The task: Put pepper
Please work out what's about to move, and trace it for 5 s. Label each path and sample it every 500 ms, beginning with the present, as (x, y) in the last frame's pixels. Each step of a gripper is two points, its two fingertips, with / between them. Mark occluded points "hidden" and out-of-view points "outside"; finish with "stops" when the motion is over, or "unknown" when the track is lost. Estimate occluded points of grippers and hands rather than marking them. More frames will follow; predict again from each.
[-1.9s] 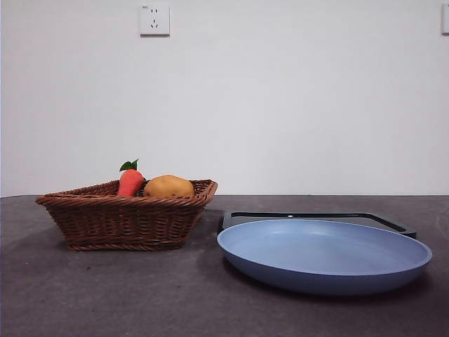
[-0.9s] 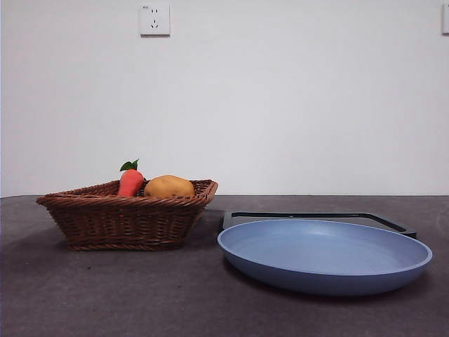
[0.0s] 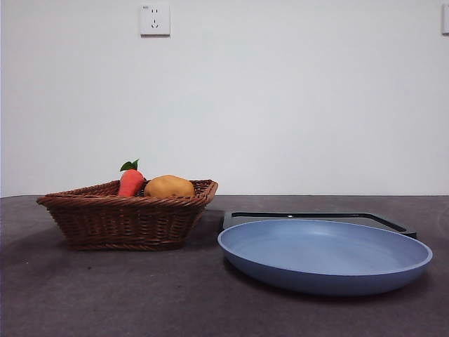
blue plate: (324, 256) (324, 256) (324, 256) (334, 213) (353, 131) (363, 81) (363, 81) (363, 82) (341, 112) (304, 152) (299, 157)
green pepper: hidden hidden hidden hidden hidden hidden hidden hidden (164, 133) (231, 92) (280, 136)
left gripper: outside outside outside (23, 77)/(61, 51) (78, 135)/(115, 122) (127, 200)/(162, 200) (129, 221)/(154, 222) (133, 206)/(150, 209) (158, 138)/(181, 141) (225, 102)/(254, 103) (269, 142)/(302, 146)
right gripper: outside (382, 180)/(424, 194) (380, 252)/(416, 256) (399, 196)/(409, 201) (428, 111)/(433, 118) (447, 64)/(448, 72) (447, 63)/(448, 72) (447, 65)/(448, 73) (418, 100)/(423, 107) (375, 149)/(382, 154) (372, 153)/(380, 159)

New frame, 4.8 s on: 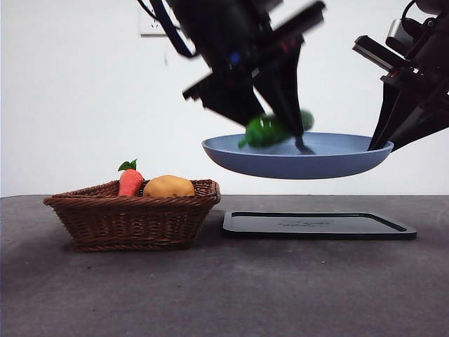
blue plate: (297, 155) (302, 160) (310, 165) (310, 179) (313, 209) (314, 215) stops
green pepper: (277, 128) (284, 145) (295, 154) (300, 171) (304, 204) (305, 210) stops
left gripper: (270, 137)/(301, 143) (268, 148)/(303, 150) (223, 57)/(254, 58) outside outside outside outside outside outside outside outside
right gripper: (369, 152)/(377, 157) (375, 154)/(383, 161) (384, 157)/(392, 165) (375, 172)/(379, 182) (371, 207)/(375, 214) (367, 204)/(387, 214) outside outside outside outside outside

